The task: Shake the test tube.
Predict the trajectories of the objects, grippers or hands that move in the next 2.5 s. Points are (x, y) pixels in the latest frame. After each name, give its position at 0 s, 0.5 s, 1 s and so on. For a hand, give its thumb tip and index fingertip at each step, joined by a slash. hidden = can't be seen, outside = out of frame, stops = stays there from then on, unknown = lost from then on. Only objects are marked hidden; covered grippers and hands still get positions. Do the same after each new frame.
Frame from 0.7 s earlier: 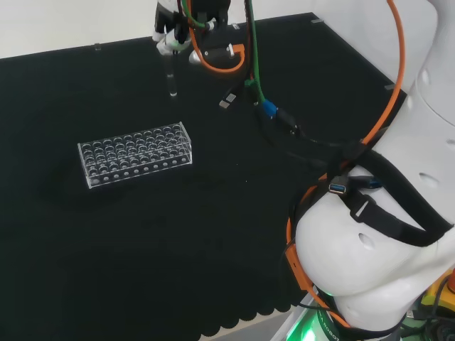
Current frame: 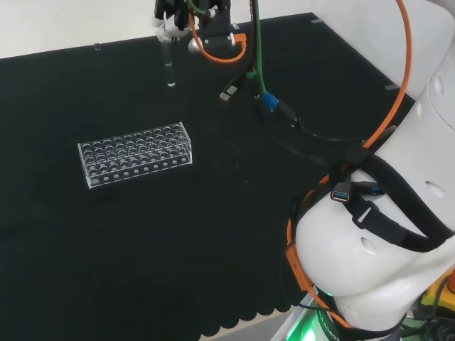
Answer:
clear test tube: (167, 57) (122, 60) (163, 62) (197, 47) (170, 49) (150, 53)
five-fingered robot hand: (171, 33)/(163, 35) (130, 34)/(120, 35) (167, 38)/(158, 39) (200, 25)/(191, 26) (175, 26)/(166, 27) (156, 28)/(146, 29)

